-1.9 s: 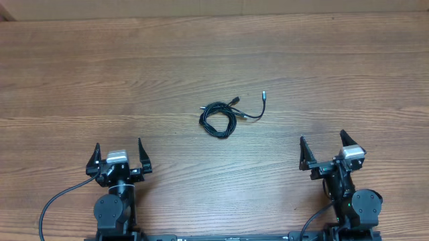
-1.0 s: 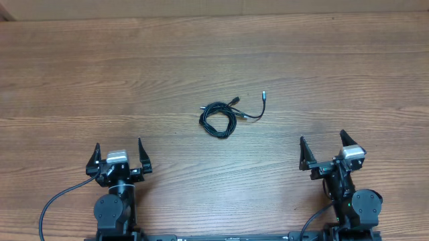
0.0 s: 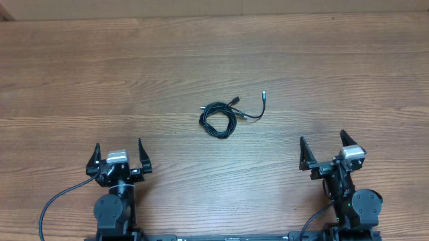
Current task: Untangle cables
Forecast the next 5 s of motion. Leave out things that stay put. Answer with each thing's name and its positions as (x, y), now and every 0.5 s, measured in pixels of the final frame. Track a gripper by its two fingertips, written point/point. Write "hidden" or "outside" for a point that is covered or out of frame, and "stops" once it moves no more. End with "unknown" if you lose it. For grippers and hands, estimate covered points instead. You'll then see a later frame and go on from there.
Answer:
robot's left gripper: (101, 144)/(138, 139) (101, 144)/(138, 139) (101, 144)/(138, 139) (106, 143)/(143, 140) (130, 141)/(161, 142) (135, 141)/(165, 143) (142, 144)/(172, 150) (140, 144)/(171, 151) (136, 137)/(169, 142) (143, 124)/(177, 129) (173, 126)/(205, 136)

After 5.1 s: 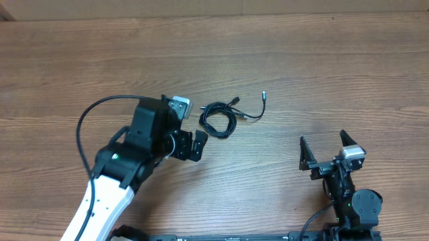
black coiled cable bundle: (224, 118) (224, 118) (221, 119) (219, 119) (214, 122) (202, 134) (206, 143) stops
robot's left gripper: (174, 127)/(206, 136) (185, 100)/(215, 110) (196, 98)/(214, 113) (205, 114)/(205, 115) (195, 115)/(195, 115) (183, 144)/(183, 144) (179, 138)/(201, 134) (179, 135)/(200, 138) (181, 158)/(200, 143) (194, 166)/(205, 147) (196, 161)/(196, 160)

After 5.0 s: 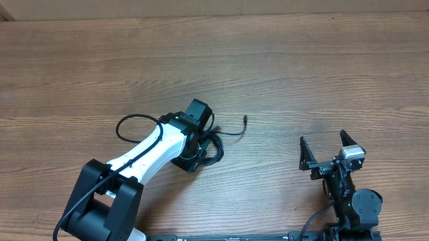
black coiled cable bundle: (208, 145) (221, 143) (221, 143) (221, 143) (221, 143) (221, 143) (221, 145) (220, 134) (224, 126) (223, 127) (222, 130)
robot's left gripper: (196, 161)/(196, 160) (196, 130)/(198, 130) (182, 133)/(214, 132) (201, 147)/(227, 132) (204, 150)/(227, 135) (201, 154)/(221, 141) (206, 153)/(206, 152) (193, 119)/(210, 121) (191, 131)/(218, 124) (199, 138)/(216, 130) (196, 140)/(207, 135)

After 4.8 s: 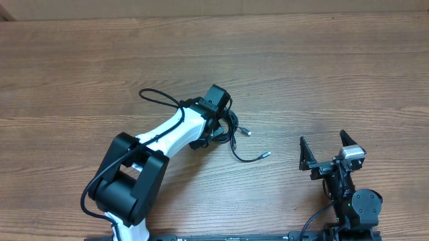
black coiled cable bundle: (223, 129) (221, 131) (219, 133) (219, 129) (219, 121) (217, 118) (215, 116) (214, 118) (215, 120) (220, 122) (224, 122)
robot's left gripper: (197, 140)/(210, 133) (196, 139)/(209, 134) (202, 137)/(202, 136) (199, 130)/(199, 130) (195, 119)/(196, 119) (193, 116)/(194, 116) (193, 116)/(193, 116) (191, 115)/(191, 115) (191, 115)/(191, 115) (197, 118)/(198, 118) (198, 113)/(199, 113)
robot's right gripper: (303, 138)/(339, 131) (303, 138)/(339, 131) (303, 138)/(339, 131) (303, 138)/(339, 131) (303, 138)/(338, 131) (289, 147)/(292, 149) (287, 154)/(296, 163) (273, 139)/(289, 145) (237, 141)/(256, 137) (223, 132)/(237, 129) (223, 134)/(232, 135)

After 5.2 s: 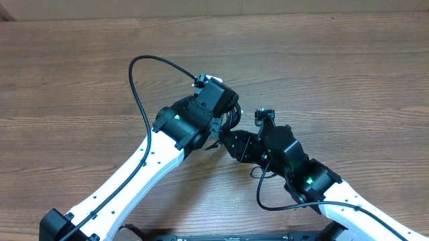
black coiled cable bundle: (225, 120) (225, 120) (222, 119) (229, 117) (227, 113) (241, 116) (248, 129) (243, 119) (231, 117) (215, 122) (214, 131)
robot's left gripper: (201, 112)/(202, 112) (199, 111)/(200, 111) (195, 110)/(195, 110) (206, 113)/(206, 113) (199, 108)/(199, 108) (223, 118)/(223, 118) (247, 129)/(247, 129) (238, 115)/(238, 115) (221, 105)/(221, 105) (210, 121)/(210, 121) (203, 128)/(203, 128)
robot's right gripper: (222, 136)/(230, 137) (223, 140)/(223, 140) (220, 142)/(220, 142) (230, 127)/(230, 127) (229, 122)/(229, 122) (236, 115)/(236, 115) (247, 117)/(247, 118) (240, 109)/(254, 125) (249, 117)/(265, 134) (251, 124)/(268, 142) (249, 122)/(266, 140)

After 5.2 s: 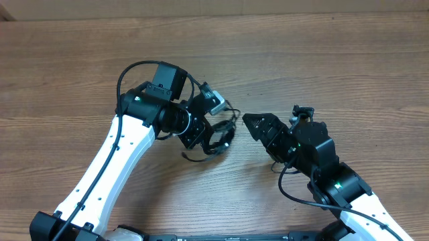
black coiled cable bundle: (217, 136) (217, 148) (214, 151) (215, 145) (222, 133) (227, 129) (231, 126) (228, 130) (223, 136) (217, 141) (211, 146)
robot's left gripper: (213, 133)/(213, 133) (216, 142)/(216, 142) (215, 142)/(215, 142) (218, 143)/(218, 143) (213, 134)/(213, 134) (197, 113)/(221, 118) (193, 124)/(223, 132) (222, 134)/(232, 139) (216, 140)/(217, 140) (213, 125)/(214, 125) (202, 154)/(203, 154)
robot's right gripper: (245, 118)/(259, 134) (235, 125)/(245, 138) (231, 135)/(236, 143) (235, 137)/(235, 137) (239, 122)/(239, 122) (243, 121)/(244, 121) (251, 115)/(251, 115) (246, 118)/(246, 118) (242, 133)/(242, 133) (240, 135)/(243, 140) (225, 143)/(243, 138)

